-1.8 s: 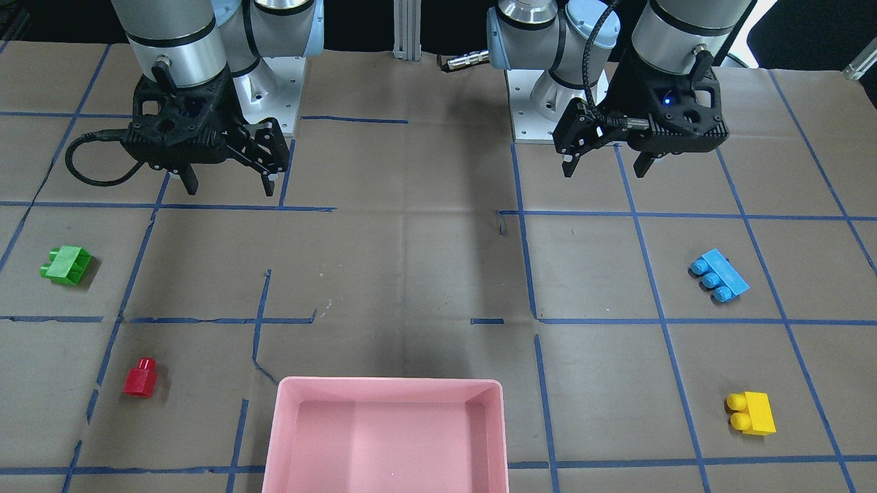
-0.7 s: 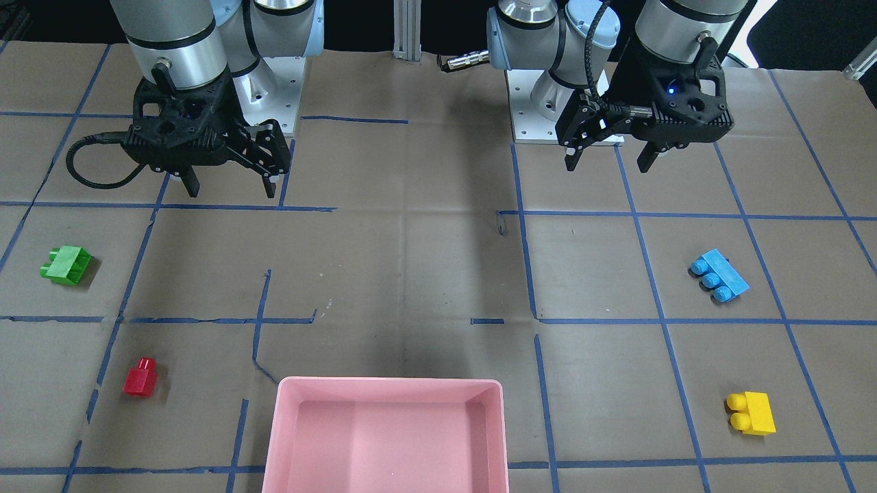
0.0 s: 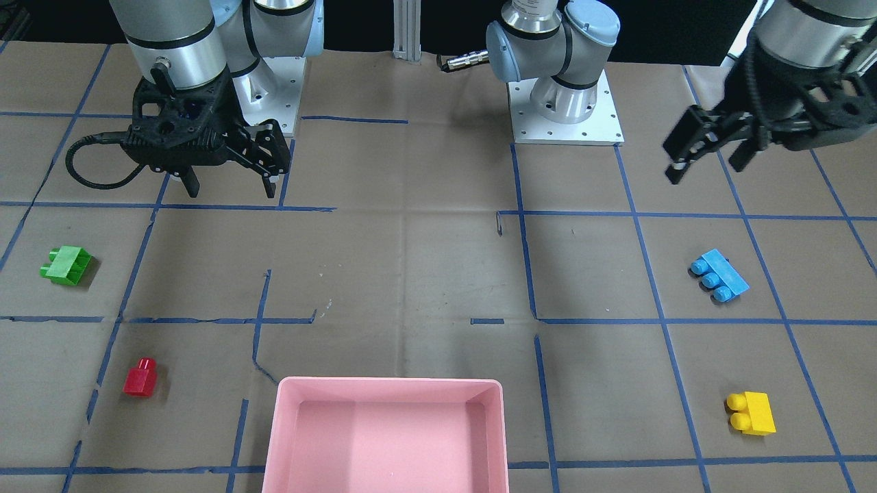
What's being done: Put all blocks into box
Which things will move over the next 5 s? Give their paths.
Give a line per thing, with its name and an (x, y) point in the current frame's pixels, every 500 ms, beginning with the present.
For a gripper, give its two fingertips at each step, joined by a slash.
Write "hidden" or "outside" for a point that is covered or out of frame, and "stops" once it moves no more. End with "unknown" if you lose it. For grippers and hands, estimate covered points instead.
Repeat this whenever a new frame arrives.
robot's left gripper: (726, 170)/(668, 180) (821, 168)/(781, 191) (838, 194)/(805, 218) (802, 231)/(772, 254) (762, 256)/(732, 278) (749, 274)/(720, 294) (737, 276)/(709, 296) (734, 276)/(706, 295) (728, 280)/(708, 293) (739, 277)/(719, 290) (806, 268)/(783, 283)
robot's right gripper: (270, 193)/(200, 192) (269, 194)/(199, 193) (227, 202)/(156, 203) (110, 218)/(41, 220) (71, 252)/(10, 248) (62, 255)/(9, 246) (62, 268)/(14, 257) (70, 270)/(23, 260) (76, 265)/(28, 258) (85, 265)/(39, 260) (87, 265)/(40, 261)

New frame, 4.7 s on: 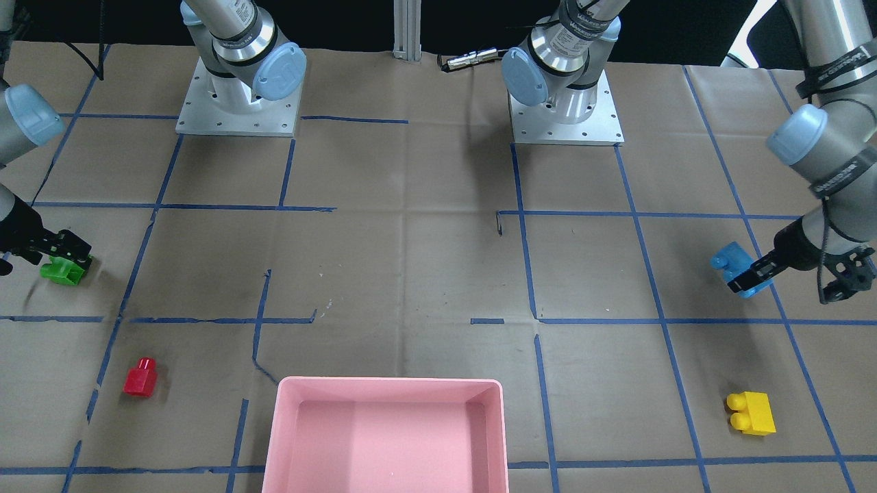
green block: (64, 267) (54, 262) (44, 257) (35, 272) (29, 331) (23, 390) (75, 417) (162, 425) (248, 434) (348, 453) (394, 462)
blue block: (740, 270) (710, 303) (680, 337) (636, 369) (562, 398) (488, 426) (461, 444) (462, 455) (463, 466) stops
robot's left gripper: (761, 272)/(740, 286) (828, 275)/(801, 288) (777, 325)/(739, 335) (634, 386)/(590, 391) (538, 423)/(493, 424) (495, 448)/(453, 448) (467, 455)/(425, 454) (479, 451)/(412, 453) (569, 402)/(494, 407) (699, 340)/(625, 344) (838, 367)/(777, 379)
robot's right gripper: (86, 265)/(40, 260) (86, 264)/(40, 261) (78, 264)/(46, 262) (31, 250)/outside outside (20, 371)/outside (120, 430)/(65, 447) (233, 425)/(186, 431) (309, 437)/(266, 438) (389, 460)/(345, 459) (392, 452)/(326, 448)

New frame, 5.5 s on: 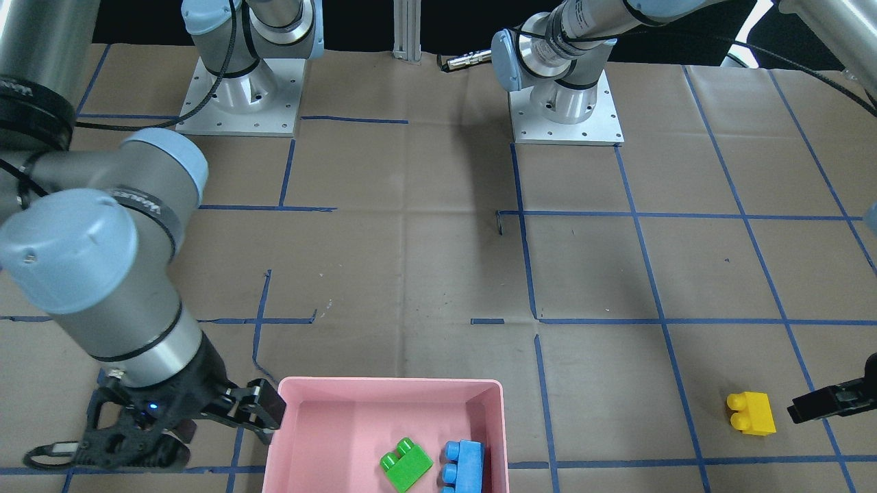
yellow block: (751, 412) (751, 412) (751, 412) (751, 412) (751, 412) (751, 412) (727, 414) (703, 415) (571, 420) (468, 433) (450, 452)
red block: hidden hidden hidden (141, 378) (141, 378) (141, 378) (130, 379) (118, 381) (99, 392) (80, 411) (91, 441)
robot's left gripper: (844, 407)/(788, 416) (810, 417)/(758, 413) (778, 422)/(732, 414) (765, 418)/(721, 410) (757, 414)/(728, 409) (762, 415)/(732, 410) (812, 415)/(774, 411) (723, 413)/(681, 417) (529, 409)/(487, 418) (469, 437)/(428, 447) (485, 446)/(422, 462)
robot's right gripper: (253, 427)/(181, 426) (172, 379)/(105, 373) (153, 383)/(91, 377) (162, 377)/(108, 370) (168, 378)/(116, 371) (165, 379)/(124, 374) (154, 381)/(129, 378) (135, 383)/(113, 381) (111, 391)/(87, 390) (83, 423)/(56, 423) (98, 442)/(69, 444)

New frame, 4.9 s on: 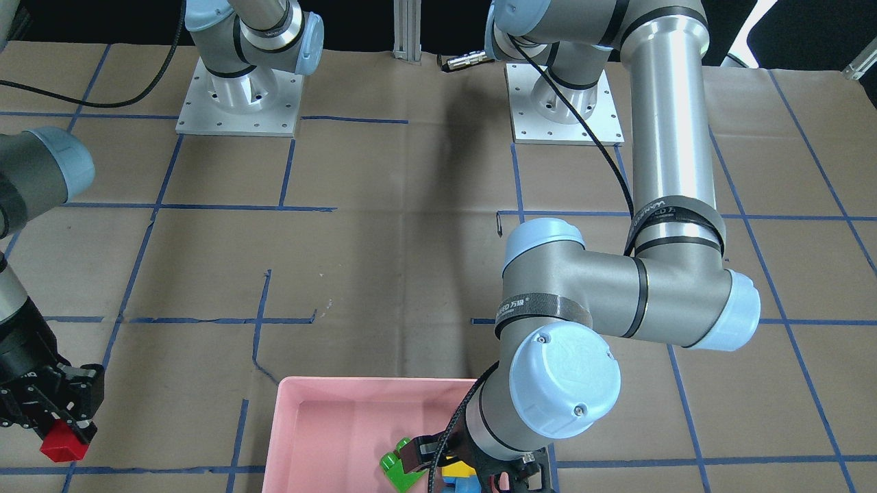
yellow block: (458, 459) (428, 432) (408, 414) stops
red block: (66, 438) (161, 449) (251, 462) (318, 476) (356, 485) stops
robot's left gripper: (478, 447)/(423, 461) (534, 417)/(467, 433) (674, 342)/(605, 353) (685, 238)/(616, 247) (644, 197)/(577, 201) (625, 190)/(558, 193) (621, 191)/(556, 193) (623, 186)/(556, 187) (629, 183)/(561, 182) (639, 182)/(571, 183) (637, 180)/(569, 181)
robot's right gripper: (87, 438)/(58, 441) (153, 446)/(126, 449) (273, 464)/(247, 464) (335, 462)/(308, 461) (360, 424)/(303, 421) (327, 377)/(262, 373) (281, 297)/(207, 293) (278, 214)/(206, 210) (279, 172)/(211, 167) (278, 156)/(211, 151) (277, 156)/(210, 149)

